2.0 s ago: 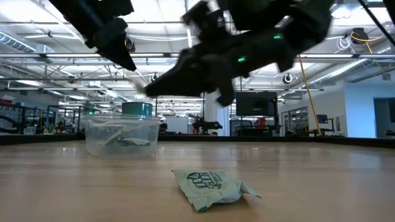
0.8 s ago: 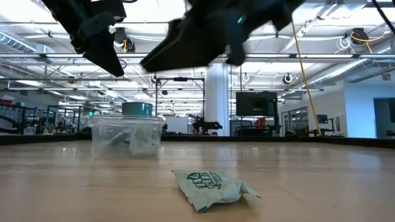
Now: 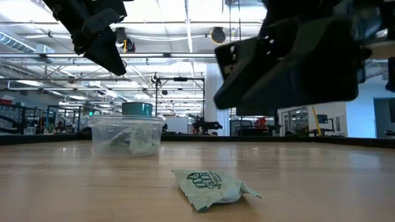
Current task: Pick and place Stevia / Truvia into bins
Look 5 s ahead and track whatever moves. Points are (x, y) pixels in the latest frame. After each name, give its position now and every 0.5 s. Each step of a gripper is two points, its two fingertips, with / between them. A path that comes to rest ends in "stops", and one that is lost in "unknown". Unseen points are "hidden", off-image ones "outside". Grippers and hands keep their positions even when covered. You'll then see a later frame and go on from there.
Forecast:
green stevia packet: (214, 189) (211, 181) (207, 178) (135, 65) (140, 93) (142, 116) (140, 133) (139, 136) stops
robot's left gripper: (122, 74)/(125, 73) (127, 71)/(129, 70) (133, 67)/(135, 66) (131, 50)/(133, 48) (127, 37)/(128, 34) (126, 37)/(128, 34) (94, 42)/(93, 39) (76, 40)/(75, 35) (91, 45)/(88, 37) (96, 60)/(92, 53) (96, 64)/(92, 58)
robot's right gripper: (241, 90)/(219, 91) (206, 154)/(188, 154) (195, 153)/(194, 153) (145, 58)/(145, 58) (152, 90)/(152, 90) (153, 103)/(154, 103) (168, 59)/(169, 60) (264, 21)/(262, 26) (296, 45)/(294, 51) (299, 54)/(296, 59) (299, 55)/(297, 60)

